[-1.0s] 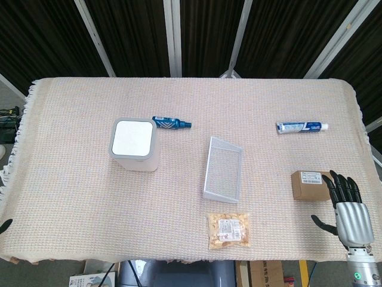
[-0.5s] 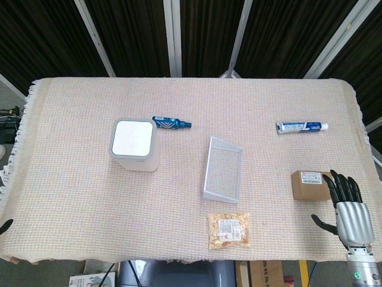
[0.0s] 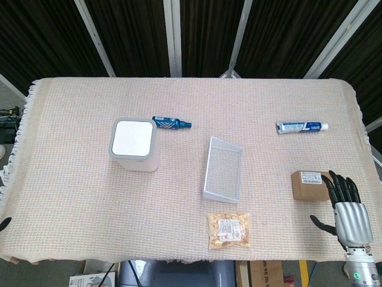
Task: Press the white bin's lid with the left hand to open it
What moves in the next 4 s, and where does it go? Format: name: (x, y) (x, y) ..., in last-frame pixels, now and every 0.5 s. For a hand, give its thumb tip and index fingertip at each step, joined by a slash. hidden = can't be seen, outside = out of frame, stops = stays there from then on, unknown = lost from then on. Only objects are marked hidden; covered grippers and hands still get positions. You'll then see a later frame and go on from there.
white bin with hinged lid: (135, 144) (135, 144) (135, 144) (135, 144) (135, 143) (137, 140) (136, 135) stops
left robot hand: (11, 218)/(0, 181) (30, 187)/(26, 149) (74, 170)/(85, 143) (103, 168)/(118, 145) (122, 167)/(136, 146) (124, 164)/(137, 142) (107, 166)/(118, 135) (65, 196)/(67, 160) (23, 225)/(15, 186)

